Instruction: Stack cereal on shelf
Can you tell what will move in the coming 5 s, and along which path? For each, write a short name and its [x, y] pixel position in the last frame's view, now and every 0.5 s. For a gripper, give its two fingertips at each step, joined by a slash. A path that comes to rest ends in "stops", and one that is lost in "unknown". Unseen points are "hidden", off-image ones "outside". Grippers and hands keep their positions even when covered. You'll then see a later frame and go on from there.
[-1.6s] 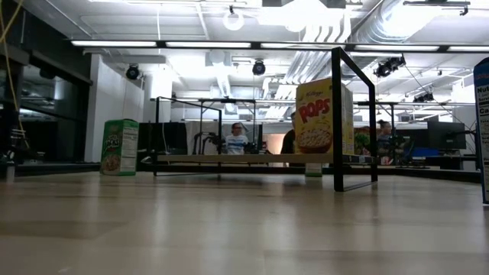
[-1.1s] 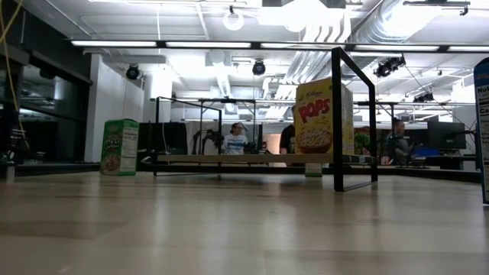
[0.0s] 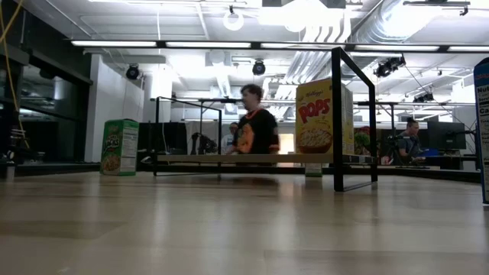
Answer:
blue Rice Krispies box: hidden hidden [209, 29] [230, 58] [251, 86] [271, 115] [268, 124] [267, 123] [274, 121] stops
robot's left gripper: outside outside [209, 39]/[200, 37] [250, 97]/[244, 100] [261, 111]/[255, 113] [267, 111]/[261, 115] [271, 109]/[263, 115] [266, 109]/[257, 114] [272, 105]/[264, 111] [270, 107]/[262, 112] [274, 105]/[266, 110]

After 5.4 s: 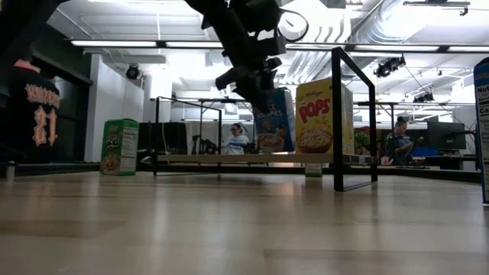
robot's left gripper: [272, 106]/[265, 111] [277, 102]/[271, 107] [271, 106]/[262, 111] [273, 106]/[263, 111] [274, 105]/[263, 111] [278, 102]/[265, 111] [275, 99]/[263, 109] [260, 47]/[259, 51] outside outside outside

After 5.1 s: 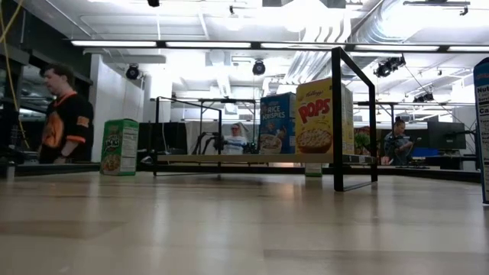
blue Rice Krispies box: [486, 131] [486, 131] [486, 131] [486, 131] [486, 131] [486, 131] hidden hidden [268, 68] [269, 91] [271, 95]
robot's right gripper: outside outside outside outside outside outside outside outside [260, 71]/[267, 76] [259, 83]/[268, 86] [262, 87]/[271, 90]

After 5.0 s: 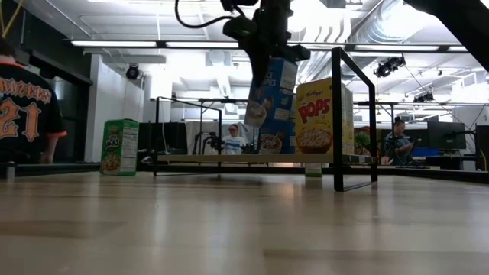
blue Rice Krispies box: [271, 95] [265, 108] [261, 113] [257, 118] [254, 121] stops
robot's left gripper: outside outside outside outside outside outside outside outside [175, 16]/outside [119, 83]/[108, 81] [136, 107]/[121, 107]
robot's right gripper: [262, 87]/[271, 90] [256, 99]/[266, 101] [254, 99]/[266, 102] [251, 99]/[268, 102] [262, 78]/[276, 82] [277, 32]/[287, 38] [354, 37]/[365, 47] outside/[328, 3] stops

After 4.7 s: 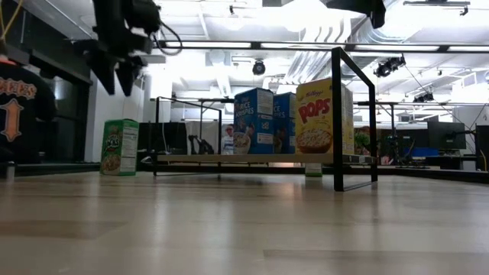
green Apple Jacks box: [119, 147] [119, 147] [119, 147] [119, 147] [115, 143] [109, 137] [102, 113] [166, 111] [217, 113] [215, 128] [216, 128]
robot's left gripper: [125, 94]/[111, 93] [133, 115]/[118, 114] [131, 123]/[115, 121] [131, 129]/[115, 126] [126, 129]/[114, 126] [114, 119]/[109, 117] [107, 96]/[102, 91] [183, 61]/[178, 60] [215, 99]/[209, 100] [214, 110]/[208, 111] [217, 110]/[209, 111]

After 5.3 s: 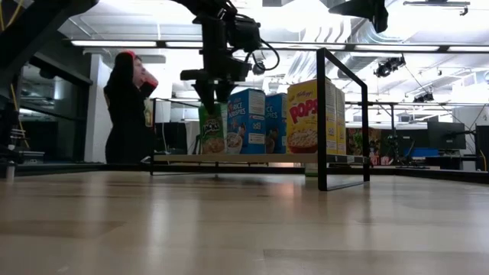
robot's left gripper: [220, 110]/[209, 111] [222, 107]/[211, 110] [219, 79]/[209, 82] outside outside outside outside outside outside outside outside
robot's right gripper: outside/[327, 11] outside/[327, 11] outside/[327, 11] outside outside [308, 38]/[324, 45] [293, 71]/[309, 75] [313, 93]/[333, 93] [300, 91]/[320, 94] [302, 119]/[321, 120] [300, 133]/[320, 133]

